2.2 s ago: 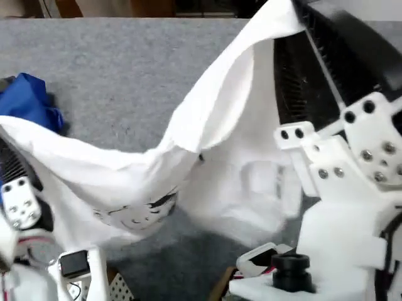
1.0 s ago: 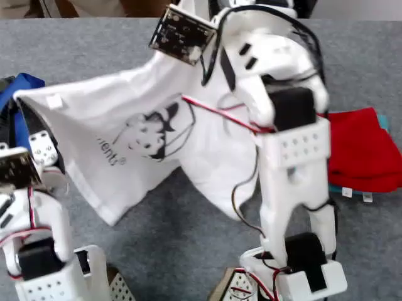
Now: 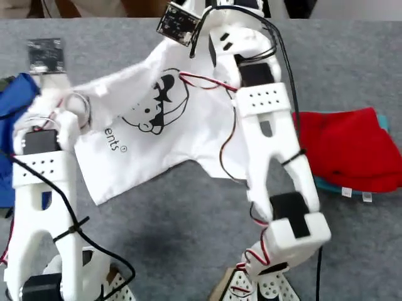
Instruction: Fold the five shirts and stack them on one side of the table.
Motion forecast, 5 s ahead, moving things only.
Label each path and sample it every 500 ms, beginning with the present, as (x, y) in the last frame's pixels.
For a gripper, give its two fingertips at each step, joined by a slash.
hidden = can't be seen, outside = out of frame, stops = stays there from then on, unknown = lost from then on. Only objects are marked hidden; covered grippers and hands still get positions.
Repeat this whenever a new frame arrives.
white T-shirt: (170, 119) (176, 127) (180, 133) (178, 135) stops
left gripper: (68, 100)/(72, 98) (82, 130)/(86, 128) (95, 157)/(99, 155) (102, 175)/(107, 173) (105, 186)/(114, 187) (96, 181)/(112, 182) (81, 165)/(100, 161) (66, 149)/(87, 140) (71, 165)/(86, 155) (70, 159)/(79, 151) (69, 147)/(77, 142)
right gripper: outside outside (249, 119)/(254, 116) (251, 145)/(256, 142) (250, 164)/(258, 156) (248, 164)/(261, 150) (250, 154)/(263, 139) (252, 143)/(265, 127) (235, 119)/(251, 109) (238, 99)/(250, 94) (242, 91)/(251, 86)

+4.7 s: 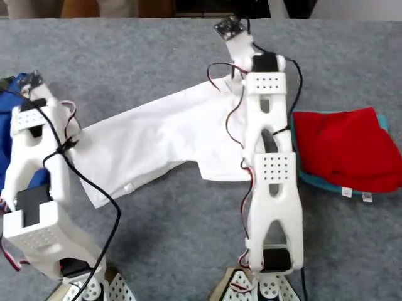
left gripper: (68, 150)/(74, 145) (70, 145)/(80, 140) (73, 140)/(85, 134) (75, 135)/(90, 128) (72, 167)/(87, 157) (69, 174)/(83, 164) stops
right gripper: (244, 93)/(252, 88) (241, 91)/(250, 85) (239, 88)/(248, 82) (236, 86)/(246, 78) (240, 80)/(251, 71) (240, 125)/(250, 113) (230, 162)/(235, 149) (224, 191)/(225, 177) (230, 187)/(230, 173) (231, 175)/(230, 166) (224, 152)/(223, 145)

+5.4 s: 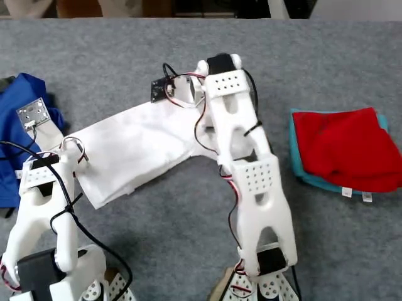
white T-shirt: (171, 133) (174, 135) (175, 136) (175, 136) (175, 136) (174, 135) (172, 134) (167, 133) (164, 134) (161, 134) (160, 134)
right gripper: (213, 130)/(212, 122) (215, 109)/(214, 97) (219, 113)/(218, 98) (225, 159)/(224, 142) (230, 182)/(229, 167) (230, 176)/(229, 169) (228, 160)/(228, 155) (224, 136)/(224, 130) (219, 120)/(218, 115) (213, 105)/(212, 99) (207, 118)/(206, 110)

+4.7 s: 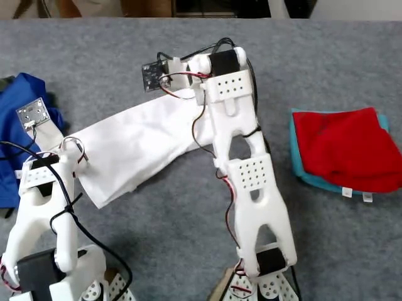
left gripper: (69, 174)/(83, 164) (69, 174)/(83, 164) (69, 174)/(83, 164) (69, 174)/(83, 164) (69, 174)/(83, 164) (64, 169)/(84, 159) (62, 172)/(84, 161) (64, 175)/(84, 165) (72, 174)/(84, 168) (80, 173)/(84, 172) (91, 152)/(95, 150)
right gripper: (210, 98)/(209, 93) (205, 131)/(203, 122) (195, 127)/(194, 117) (187, 127)/(186, 118) (206, 100)/(206, 91) (255, 91)/(261, 83) (271, 98)/(278, 92) (276, 107)/(283, 100) (276, 107)/(283, 100) (276, 107)/(283, 100) (282, 107)/(289, 103)

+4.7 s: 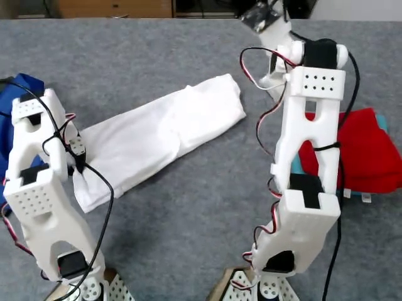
white T-shirt: (153, 137) (162, 128) (172, 121) (181, 118) (190, 114) (193, 113) stops
left gripper: (78, 174)/(82, 172) (100, 137)/(104, 136) (130, 111)/(134, 109) (167, 101)/(172, 99) (204, 91)/(209, 89) (195, 88)/(214, 78) (119, 98)/(137, 91) (95, 127)/(109, 125) (99, 133)/(109, 131) (102, 139)/(109, 137) (102, 139)/(109, 137)
right gripper: (280, 99)/(287, 94) (283, 112)/(290, 110) (286, 119)/(294, 118) (292, 119)/(300, 119) (298, 119)/(306, 119) (300, 119)/(308, 119) (287, 115)/(294, 114) (239, 103)/(246, 99) (228, 99)/(234, 94) (217, 95)/(222, 90) (223, 95)/(229, 90)

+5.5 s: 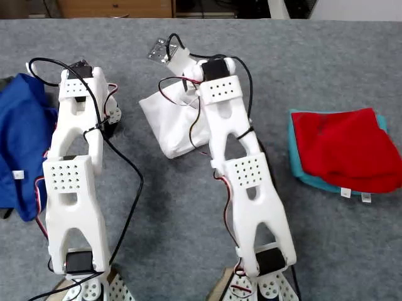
white T-shirt: (193, 113) (193, 113) (196, 110) (196, 110) (196, 110) (196, 110) (198, 110) (199, 110) (200, 110) (202, 109) (203, 110)
left gripper: (102, 139)/(109, 137) (102, 139)/(109, 137) (102, 139)/(109, 137) (102, 139)/(109, 137) (102, 139)/(109, 137) (102, 139)/(109, 137) (102, 139)/(109, 137) (123, 121)/(130, 120) (145, 115)/(151, 113) (151, 112)/(157, 111) (160, 106)/(166, 105)
right gripper: (205, 107)/(211, 101) (219, 107)/(224, 101) (246, 98)/(251, 93) (251, 102)/(256, 97) (241, 99)/(246, 93) (242, 98)/(247, 93) (255, 110)/(260, 105) (258, 92)/(263, 87) (252, 109)/(257, 104) (253, 110)/(259, 105) (250, 91)/(256, 86)

